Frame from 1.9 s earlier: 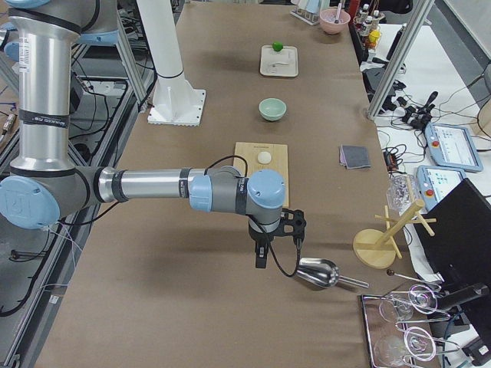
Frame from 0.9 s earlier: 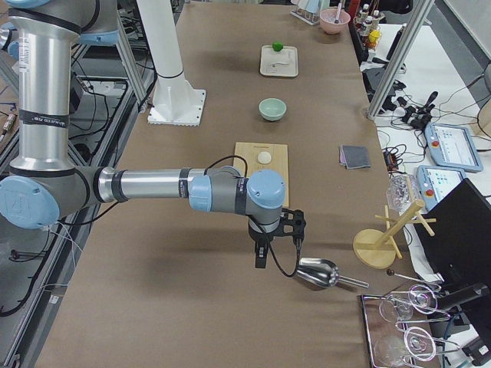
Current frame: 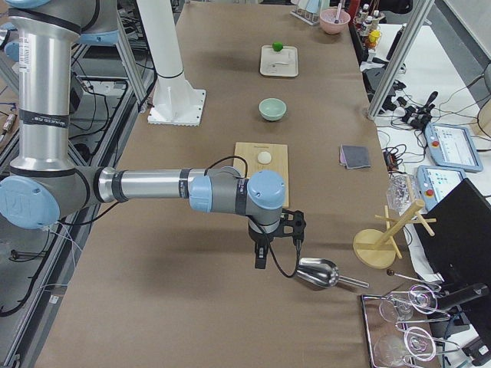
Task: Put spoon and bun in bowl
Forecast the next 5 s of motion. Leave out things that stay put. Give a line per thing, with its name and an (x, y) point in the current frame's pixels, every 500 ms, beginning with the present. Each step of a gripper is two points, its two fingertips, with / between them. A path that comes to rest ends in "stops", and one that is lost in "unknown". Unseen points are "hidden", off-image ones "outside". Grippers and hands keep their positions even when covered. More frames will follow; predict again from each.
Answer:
robot's left gripper: outside/(262, 6) (260, 0)/(262, 7) (261, 1)/(264, 7) (261, 1)/(264, 7) (263, 2)/(265, 9) (269, 7)/(269, 13) (277, 15)/(278, 20) (281, 24)/(282, 32) (278, 42)/(281, 49) (272, 59)/(275, 66) (269, 67)/(271, 75)
robot's right gripper: (262, 235)/(260, 263) (262, 235)/(261, 263) (263, 235)/(261, 262) (263, 232)/(262, 259) (263, 230)/(262, 257) (263, 226)/(262, 253) (270, 212)/(272, 239) (277, 201)/(281, 226) (279, 194)/(282, 220) (280, 179)/(283, 203) (285, 168)/(288, 191)

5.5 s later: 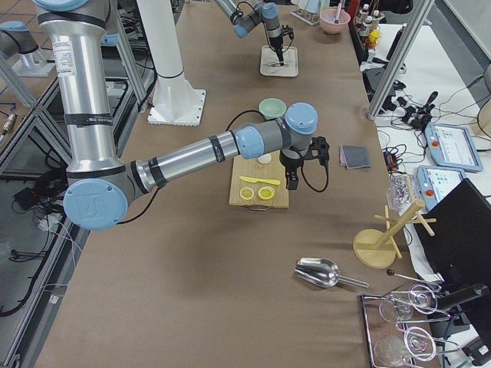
white spoon: (279, 64) (279, 64) (279, 64) (280, 63) (285, 61) (290, 59) (291, 60) (289, 63) (283, 68) (274, 74) (264, 80)
round white bun: (264, 157) (264, 157) (264, 157) (264, 157) (264, 157) (264, 157) (264, 157) (264, 157) (267, 152) (273, 142) (279, 132)
robot's left gripper: (269, 69)/(271, 74) (268, 68)/(270, 73) (268, 69)/(269, 73) (268, 72)/(269, 73) (269, 66)/(270, 68) (276, 66)/(277, 67) (275, 71)/(275, 72) (273, 74)/(274, 75) (273, 74)/(274, 75) (273, 76)/(273, 77) (259, 89)/(259, 90)
robot's right gripper: (285, 164)/(289, 187) (285, 165)/(288, 187) (284, 165)/(287, 187) (284, 165)/(287, 188) (286, 159)/(289, 181) (287, 139)/(288, 158) (275, 140)/(276, 157) (269, 146)/(269, 161) (266, 150)/(266, 160) (272, 147)/(272, 151) (281, 130)/(281, 132)

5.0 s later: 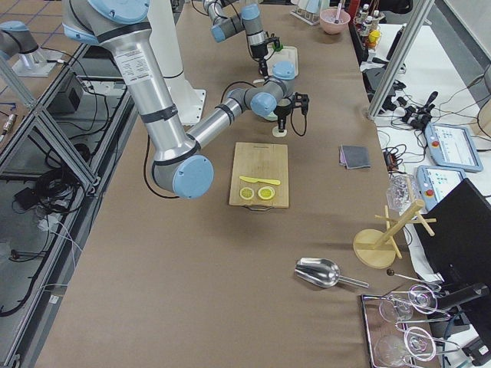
white spoon: (263, 81) hidden hidden hidden (262, 107) stops
round white bun: (279, 131) (279, 127) (278, 123) (278, 118) (279, 111) (278, 104) (275, 98) (276, 104) (277, 109) hidden hidden
robot's left gripper: (258, 90)/(258, 91) (255, 101)/(256, 102) (259, 108)/(259, 110) (260, 109)/(260, 111) (261, 107)/(261, 111) (267, 90)/(266, 98) (278, 62)/(275, 70) (280, 49)/(277, 57) (283, 42)/(280, 51) (283, 16)/(279, 24) (274, 9)/(268, 16)
robot's right gripper: (281, 129)/(281, 131) (282, 122)/(282, 123) (281, 121)/(280, 122) (280, 115)/(280, 117) (280, 110)/(280, 111) (279, 101)/(279, 103) (275, 97)/(275, 98) (275, 98)/(276, 101) (281, 88)/(282, 101) (288, 106)/(293, 123) (292, 165)/(303, 184)

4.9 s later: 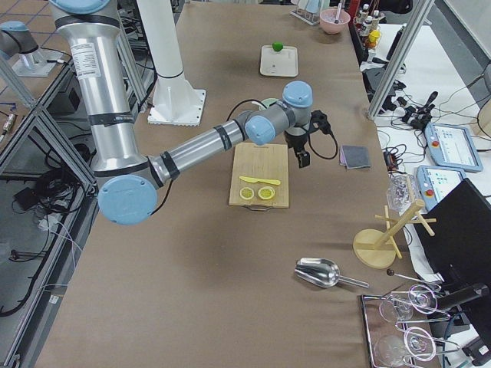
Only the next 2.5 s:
robot's left gripper: (276, 9)/(270, 16) (271, 6)/(267, 13) outside/(270, 0) outside/(265, 1) outside/(264, 1) outside/(262, 3)
robot's right gripper: (291, 150)/(301, 168) (298, 209)/(309, 231) (285, 233)/(292, 259) (275, 236)/(277, 263) stops

